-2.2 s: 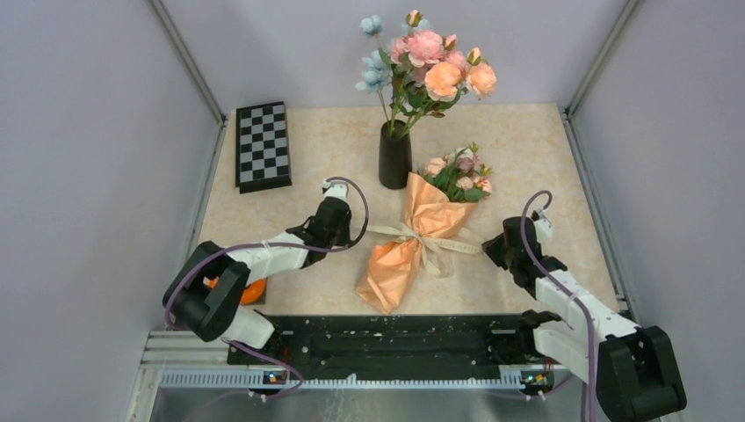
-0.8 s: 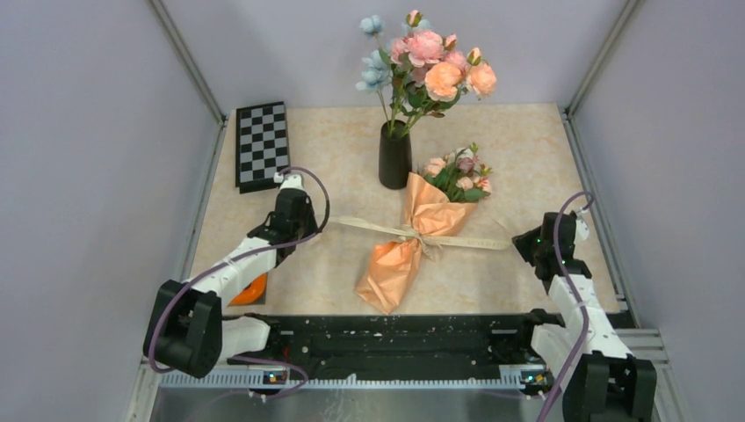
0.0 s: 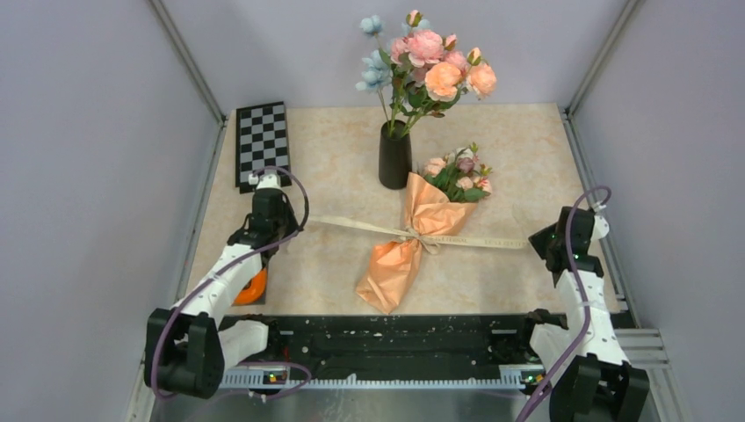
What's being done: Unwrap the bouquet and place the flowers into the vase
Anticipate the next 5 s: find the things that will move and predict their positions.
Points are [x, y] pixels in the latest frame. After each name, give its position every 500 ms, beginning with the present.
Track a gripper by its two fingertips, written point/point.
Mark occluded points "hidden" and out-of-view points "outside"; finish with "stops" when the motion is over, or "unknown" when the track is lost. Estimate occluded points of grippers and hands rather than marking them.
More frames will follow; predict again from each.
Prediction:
robot's left gripper: [295, 223]/[295, 223] [285, 220]/[285, 220] [277, 217]/[277, 217] [259, 212]/[259, 212] [244, 213]/[244, 213] [223, 205]/[223, 205] [222, 211]/[252, 196] [304, 215]/[332, 212] [359, 240]/[385, 238] [376, 241]/[405, 248] [386, 234]/[415, 244]
robot's right gripper: [535, 238]/[535, 238] [548, 239]/[548, 239] [558, 240]/[559, 240] [570, 246]/[570, 246] [579, 244]/[579, 244] [589, 239]/[590, 240] [577, 218]/[594, 241] [513, 207]/[531, 219] [445, 233]/[461, 233] [433, 238]/[446, 238] [433, 243]/[446, 242]

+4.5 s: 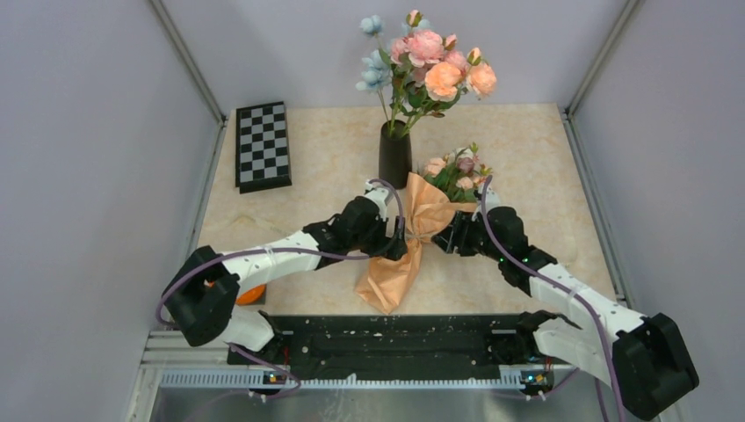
robot's left gripper: [377, 241]/[406, 249] [387, 234]/[416, 244] [392, 242]/[413, 250] [402, 249]/[403, 249] stops
robot's right gripper: [432, 238]/[446, 238] [433, 243]/[446, 243] [431, 250]/[443, 248] [424, 249]/[430, 247] [414, 237]/[419, 236] [414, 239]/[417, 238] [413, 236]/[413, 236] [420, 236]/[420, 236] [438, 242]/[438, 242] [429, 238]/[439, 237] [411, 240]/[417, 238]

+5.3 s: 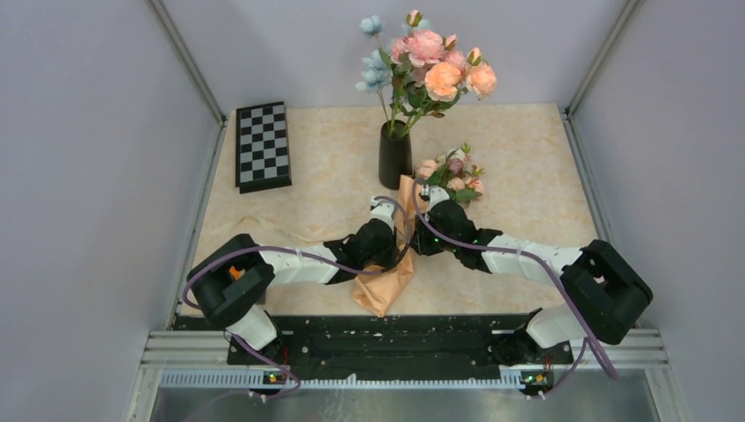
robot's right gripper: [410, 242]/[415, 241] [409, 241]/[412, 240] [409, 237]/[413, 235] [407, 235]/[408, 235] [426, 233]/[426, 233] [413, 235]/[416, 234] [411, 241]/[415, 240] [408, 240]/[413, 239] [407, 237]/[409, 237] [412, 235]/[412, 235] [416, 234]/[416, 234]

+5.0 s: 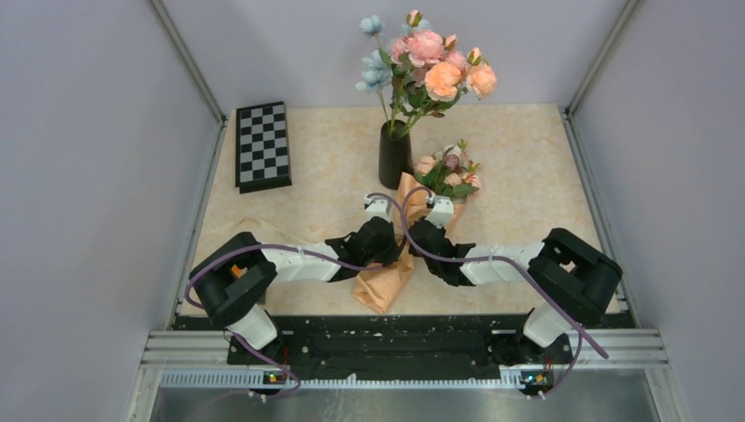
robot's left gripper: [396, 249]/[396, 249] [396, 251]/[396, 251] [392, 250]/[392, 250] [391, 251]/[391, 251] [390, 251]/[390, 251] [390, 251]/[390, 251] [390, 251]/[390, 251] [389, 251]/[389, 251] [377, 252]/[385, 253] [373, 240]/[392, 242] [405, 246]/[421, 245]
robot's right gripper: [416, 234]/[416, 234] [432, 237]/[432, 237] [444, 240]/[445, 240] [427, 240]/[436, 240] [415, 242]/[423, 241] [408, 239]/[412, 238] [415, 237]/[415, 237] [427, 252]/[428, 252] stops

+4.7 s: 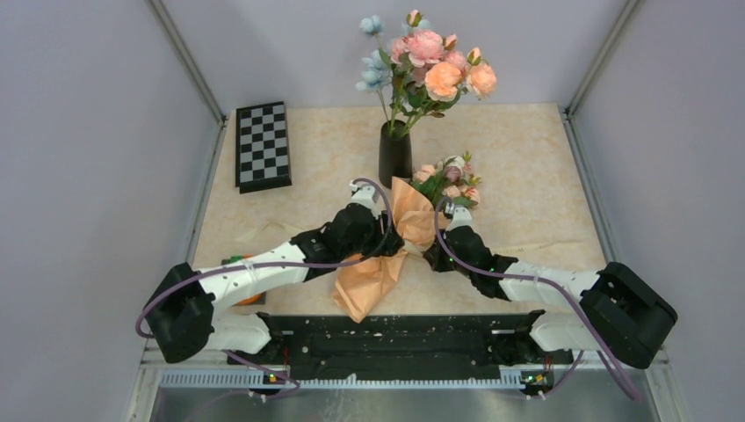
cream ribbon: [411, 247] [411, 247] [411, 247] [411, 247] [411, 247] [411, 247] [405, 246] [397, 244] stops
robot's left gripper: [385, 240]/[403, 242] [408, 249]/[422, 246] [408, 252]/[421, 249] [406, 252]/[416, 250] [409, 249]/[410, 249] [409, 248]/[409, 248] [398, 240]/[398, 240] [373, 234]/[373, 234] [355, 234]/[355, 234] [343, 239]/[357, 234] [333, 225]/[354, 221]
robot's right gripper: [425, 253]/[426, 253] [425, 253]/[425, 253] [425, 253]/[425, 253] [425, 253]/[425, 253] [424, 252]/[424, 252] [425, 251]/[425, 251] [430, 254]/[430, 254] [432, 256]/[432, 256] [432, 255]/[432, 255] [432, 257]/[436, 257] [437, 253]/[455, 253]

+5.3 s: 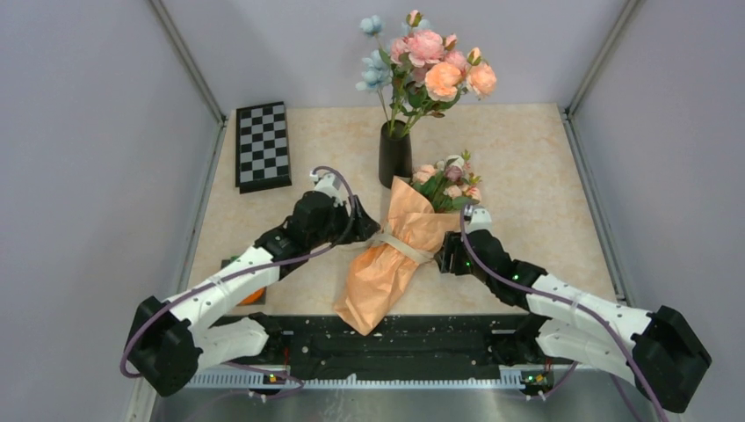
cream ribbon: [392, 242] [391, 244] [390, 246] [387, 247] [384, 247] [383, 247] [382, 248] [382, 250] [381, 251] [378, 251] [372, 249]
robot's left gripper: [359, 229]/[379, 226] [394, 250]/[411, 247] [396, 255]/[412, 252] [401, 256]/[413, 253] [408, 253]/[409, 253] [406, 254]/[411, 253] [411, 259]/[418, 257] [413, 266]/[418, 265] [416, 263]/[416, 263] [411, 261]/[411, 261] [406, 257]/[406, 257]
robot's right gripper: [436, 255]/[452, 253] [434, 253]/[446, 251] [428, 256]/[437, 254] [420, 260]/[428, 258] [420, 260]/[421, 260] [421, 259]/[421, 259] [421, 259]/[421, 259] [421, 259]/[421, 259] [421, 259]/[421, 259] [421, 253]/[422, 253] [420, 247]/[420, 247]

